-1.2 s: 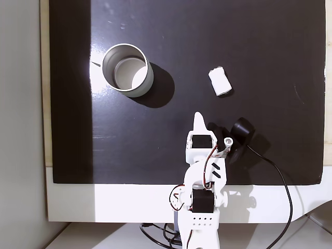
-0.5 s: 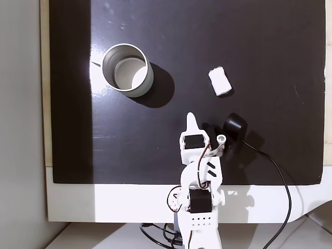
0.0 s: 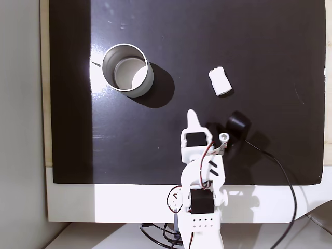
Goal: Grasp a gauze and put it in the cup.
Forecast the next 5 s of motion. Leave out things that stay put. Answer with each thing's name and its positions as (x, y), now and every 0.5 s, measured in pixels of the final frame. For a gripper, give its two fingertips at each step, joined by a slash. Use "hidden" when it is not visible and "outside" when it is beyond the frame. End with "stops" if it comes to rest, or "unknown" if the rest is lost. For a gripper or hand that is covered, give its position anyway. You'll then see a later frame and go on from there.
white gauze roll: (220, 81) (220, 81) (220, 81) (220, 81) (220, 81) (217, 82) (214, 83) (206, 76) (173, 72) (136, 72) (122, 68)
gripper: (194, 110)/(194, 110) (211, 78)/(212, 77) (209, 83)/(238, 67) (199, 84)/(227, 67) (209, 90)/(235, 78) (208, 91)/(230, 79) (210, 88)/(213, 87) (209, 78)/(212, 75) (180, 73)/(184, 69) (137, 70)/(139, 65) (125, 67)/(126, 62)

